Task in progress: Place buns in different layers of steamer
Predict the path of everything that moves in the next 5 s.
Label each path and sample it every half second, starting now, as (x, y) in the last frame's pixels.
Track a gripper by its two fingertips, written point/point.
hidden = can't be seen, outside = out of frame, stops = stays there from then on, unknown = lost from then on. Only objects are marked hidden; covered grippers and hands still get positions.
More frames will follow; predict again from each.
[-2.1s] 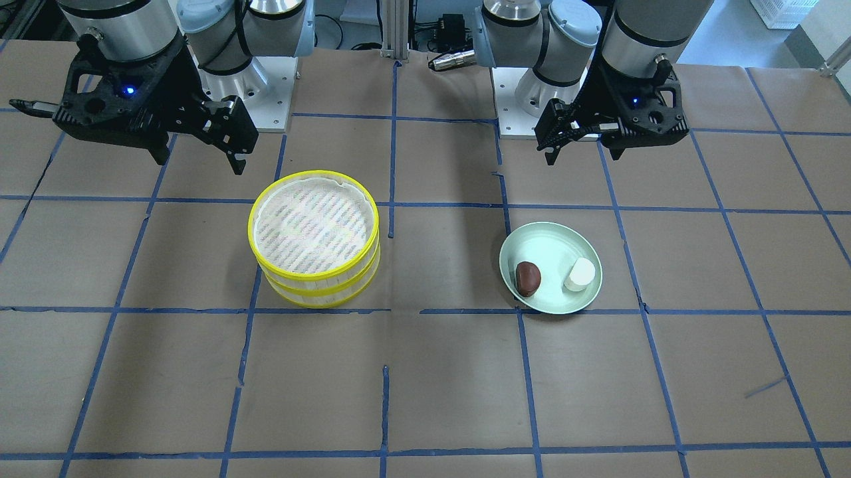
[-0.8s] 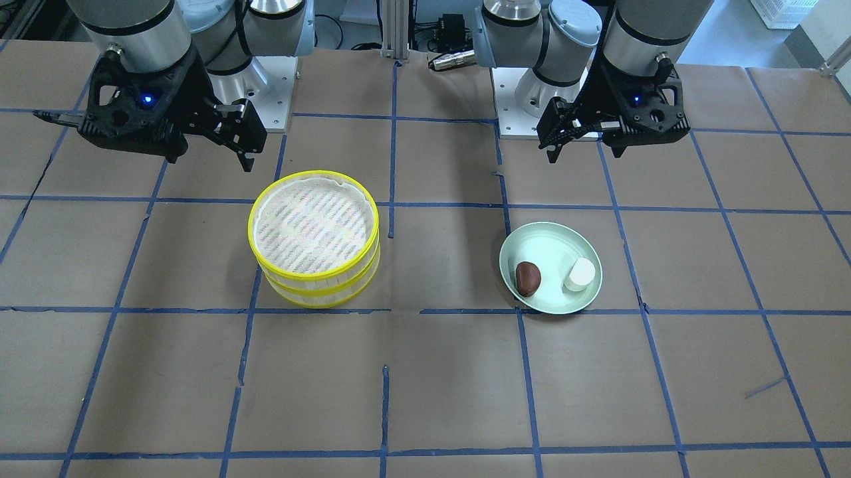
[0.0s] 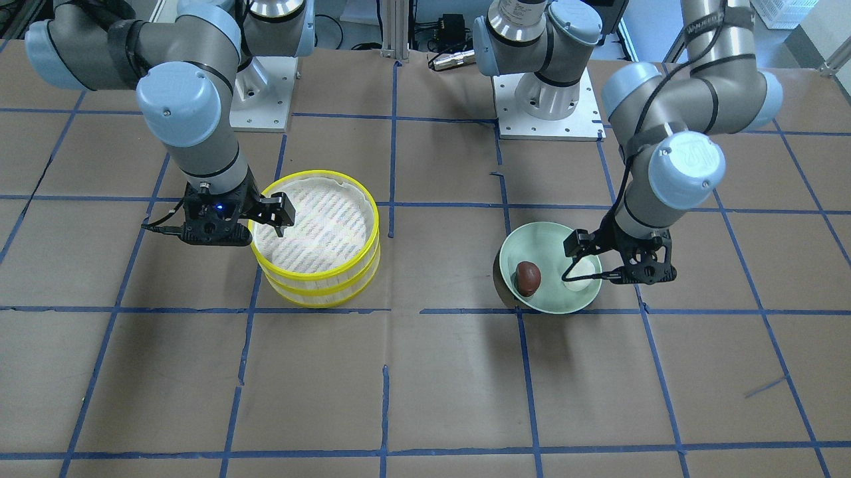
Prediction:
yellow-rimmed upper steamer layer: (315, 231) (315, 231) (315, 231) (306, 235) (293, 239) (274, 243) (233, 243) (192, 243) (159, 243) (173, 240) (187, 238)
robot's left gripper: (622, 252)/(574, 255) (619, 279)/(574, 282) (608, 279)/(565, 285) (591, 276)/(561, 280) (580, 279)/(575, 280) (588, 276)/(583, 277) (522, 268)/(517, 270) (409, 260)/(403, 262) (337, 251)/(333, 253) (350, 246)/(323, 254) (464, 280)/(414, 284)
robot's right gripper: (279, 232)/(227, 231) (269, 234)/(217, 236) (260, 235)/(228, 237) (250, 235)/(245, 235) (240, 237)/(235, 237) (152, 247)/(147, 247) (95, 253)/(89, 254) (91, 253)/(86, 254) (91, 252)/(86, 253) (92, 250)/(87, 251) (125, 245)/(120, 245)

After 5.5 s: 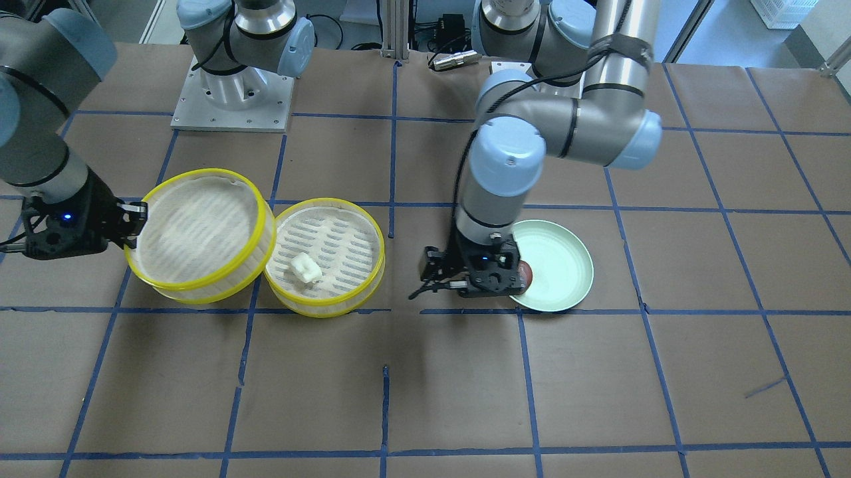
yellow-rimmed upper steamer layer: (201, 236) (277, 243) (310, 244) (316, 241) (319, 240) stops
brown bun: (519, 275) (519, 275) (521, 277) (525, 280) (510, 276) (483, 267) (457, 260) (420, 253) (374, 243) (361, 238) (367, 236)
robot's left gripper: (543, 281)/(496, 284) (548, 269)/(504, 271) (537, 270)/(510, 271) (526, 272)/(524, 272) (521, 261)/(519, 261) (484, 251)/(481, 252) (463, 248)/(461, 249) (417, 238)/(415, 238) (349, 229)/(347, 229) (360, 227)/(328, 235) (470, 230)/(417, 235)
robot's right gripper: (204, 241)/(199, 241) (243, 242)/(239, 241) (256, 241)/(251, 241) (253, 238)/(248, 238) (259, 236)/(254, 235) (262, 235)/(257, 235) (264, 237)/(237, 236) (231, 199)/(165, 195) (216, 165)/(143, 158) stops

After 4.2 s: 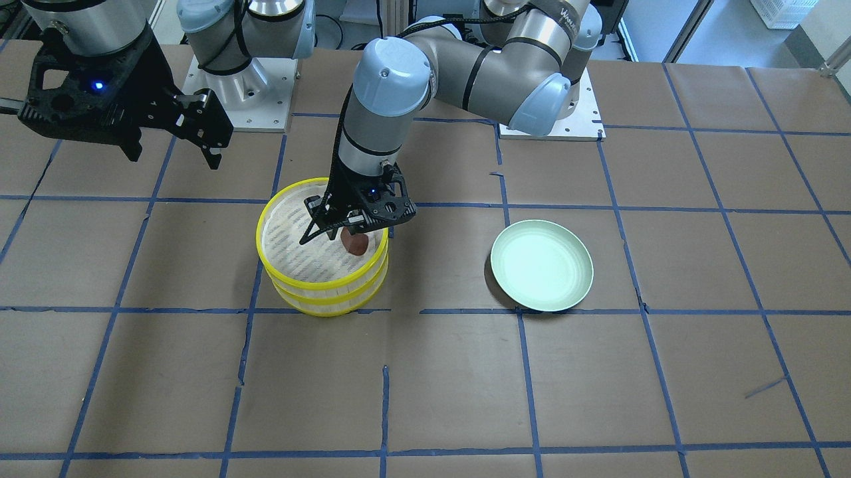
robot's left gripper: (345, 231)/(337, 233) (389, 231)/(341, 239) (532, 205)/(477, 206) (609, 142)/(550, 143) (610, 132)/(552, 134) stops

